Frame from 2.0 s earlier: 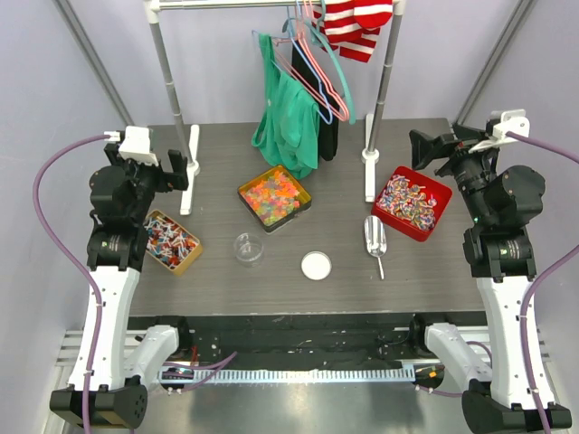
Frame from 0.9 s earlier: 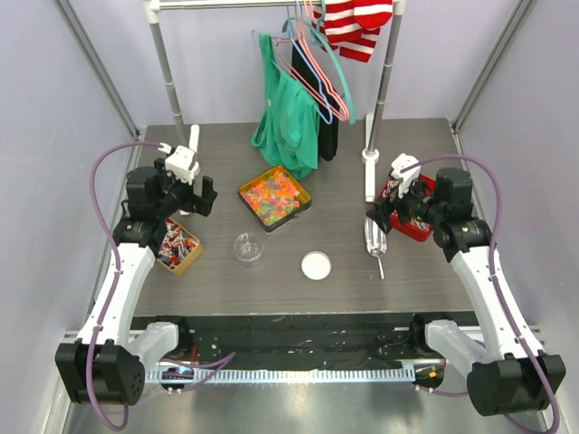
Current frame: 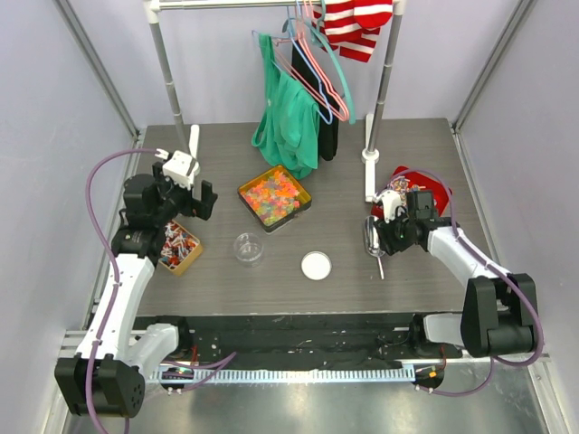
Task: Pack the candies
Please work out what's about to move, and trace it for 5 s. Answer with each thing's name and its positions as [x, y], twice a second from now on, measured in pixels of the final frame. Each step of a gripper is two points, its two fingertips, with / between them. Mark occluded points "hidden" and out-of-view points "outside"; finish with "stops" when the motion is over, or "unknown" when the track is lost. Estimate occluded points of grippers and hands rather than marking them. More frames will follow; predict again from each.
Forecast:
metal scoop: [375, 244] [375, 244] [370, 246] [331, 212] [273, 223] [251, 224] [245, 222] [245, 220] [256, 221] [265, 218] [267, 217]
robot's left gripper: [186, 181]/[217, 194] [187, 182]/[218, 195] [198, 185]/[226, 199] [232, 197]/[250, 211] [248, 211]/[261, 225] [251, 214]/[262, 226] [255, 218]/[260, 223] [258, 222]/[259, 223] [258, 223]/[258, 224] [261, 218]/[261, 219] [263, 222]/[263, 222]
robot's right gripper: [382, 247]/[392, 240] [380, 249]/[387, 245] [378, 244]/[378, 244] [338, 202]/[338, 202] [304, 210]/[304, 209] [287, 215]/[287, 215] [278, 210]/[278, 209] [276, 214]/[278, 208] [288, 217]/[298, 185] [303, 227]/[313, 196] [296, 230]/[304, 204]

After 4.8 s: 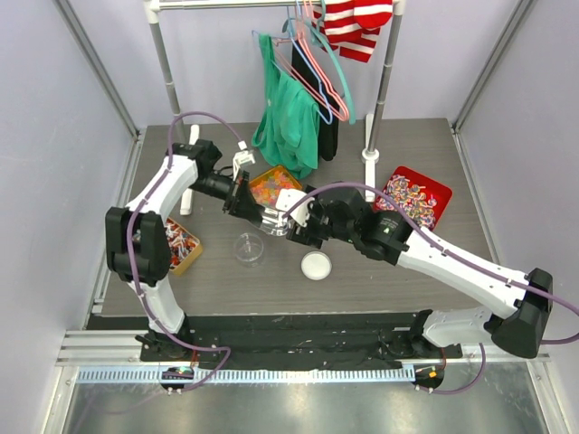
metal scoop: [267, 218] [267, 217] [268, 216] [268, 218] [268, 220] [269, 221] [273, 218] [278, 214] [284, 210] [300, 198] [302, 202]
robot's left gripper: [264, 218]/[264, 219] [262, 220]/[263, 221] [263, 216]/[264, 216] [262, 218]/[263, 219] [261, 220]/[261, 221] [261, 222]/[262, 223] [264, 225]/[265, 227] [263, 223]/[266, 228] [246, 196]/[259, 207] [225, 178]/[248, 188] [229, 165]/[248, 177]
robot's right gripper: [299, 229]/[307, 202] [287, 232]/[294, 210] [291, 234]/[295, 218] [293, 225]/[296, 216] [290, 227]/[291, 221] [291, 227]/[292, 224] [292, 229]/[293, 225] [291, 226]/[291, 223] [308, 215]/[309, 212] [325, 206]/[327, 203] [326, 212]/[328, 209]

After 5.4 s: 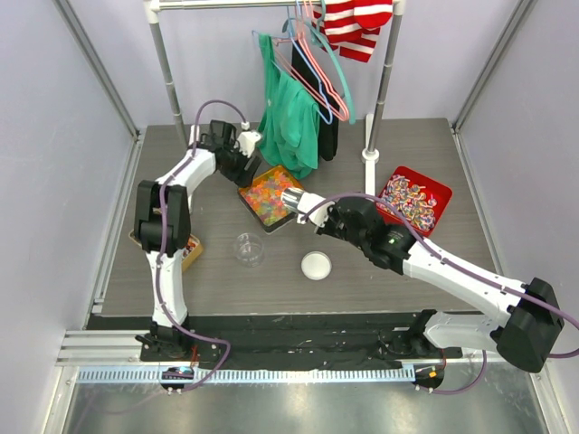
metal scoop: [303, 203] [300, 207] [290, 205] [283, 200] [279, 196] [275, 198] hidden hidden hidden [265, 207] [265, 209]
gold tin of gummy candies: [274, 198] [273, 197] [268, 199] [263, 200] [259, 201] [258, 207] [259, 204] [262, 204] [265, 205] [267, 207] [265, 203]
robot's left gripper: [237, 173]/[252, 184] [244, 180]/[251, 187] [245, 192]/[245, 192] [233, 192]/[234, 193] [233, 192]/[234, 192] [233, 203]/[234, 203] [234, 196]/[235, 196] [237, 196]/[238, 196] stops
robot's right gripper: [326, 213]/[327, 210] [324, 216]/[325, 213] [317, 215]/[318, 212] [311, 198]/[311, 196] [307, 194]/[307, 192] [302, 194]/[301, 192] [296, 203]/[295, 200] [288, 211]/[287, 209] [282, 216]/[281, 213] [287, 219]/[287, 217] [292, 215]/[293, 213]

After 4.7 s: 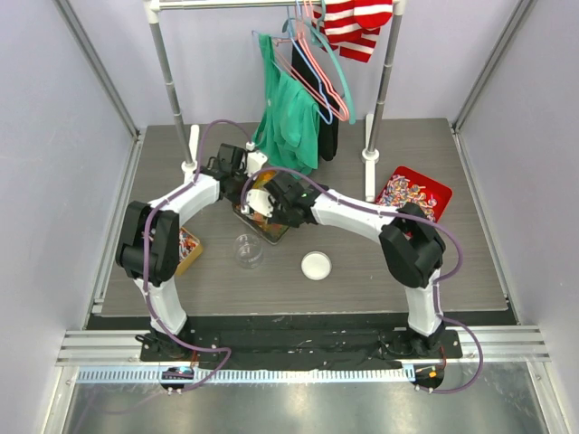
metal scoop: [264, 209] [266, 209] hidden hidden [265, 239] [268, 228] [272, 214] [275, 201] [279, 195] [281, 192] hidden
gold tin of gummy candies: [268, 207] [263, 201] stops
robot's right gripper: [288, 219]/[289, 217] [296, 218]/[296, 215] [291, 239]/[291, 236] [293, 236]/[292, 233] [289, 234]/[288, 232] [286, 230]/[285, 228] [286, 228]/[285, 226] [309, 196]/[308, 193] [305, 191]/[304, 189] [300, 186]/[299, 184] [292, 199]/[291, 197]

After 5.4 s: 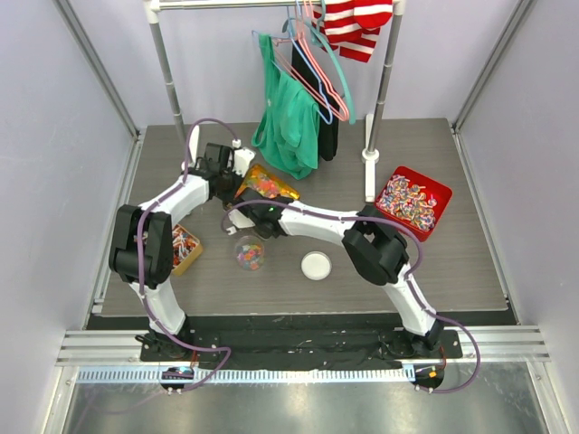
metal scoop: hidden hidden hidden [265, 204] [264, 217] [264, 229] [264, 238] [266, 238] [268, 238] [268, 238] [272, 223]
robot's right gripper: [283, 204]/[283, 202] [278, 213]/[278, 210] [286, 215]/[286, 213] [289, 211]/[289, 209] [301, 216]/[302, 213] [297, 233]/[297, 231] [295, 232]/[294, 230] [291, 229]/[290, 227] [288, 224]/[286, 223] [287, 226]/[285, 224] [295, 211]/[295, 209]

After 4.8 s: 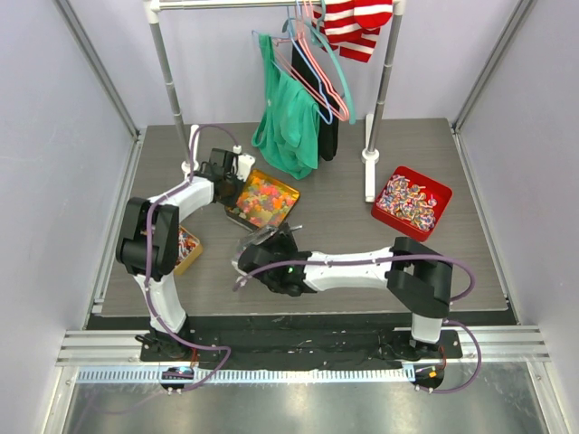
metal scoop: [268, 236] [277, 211] hidden hidden hidden hidden hidden hidden hidden hidden [269, 198]
robot's left gripper: [234, 201]/[234, 202] [233, 198]/[238, 200] [218, 185]/[243, 192] [246, 182]/[261, 191] [248, 186]/[262, 192] [249, 186]/[261, 191] [255, 188]/[264, 194] [261, 195]/[267, 199] [267, 198]/[267, 199] [268, 204]/[268, 204] [267, 198]/[267, 198]
robot's right gripper: [287, 225]/[286, 223] [307, 205]/[307, 202] [307, 206]/[308, 203] [306, 209]/[307, 207] [307, 211]/[308, 209] [309, 213]/[310, 211] [308, 212]/[309, 210] [299, 211]/[300, 209] [298, 211]/[299, 209] [293, 216]/[295, 211] [292, 212]/[294, 205]

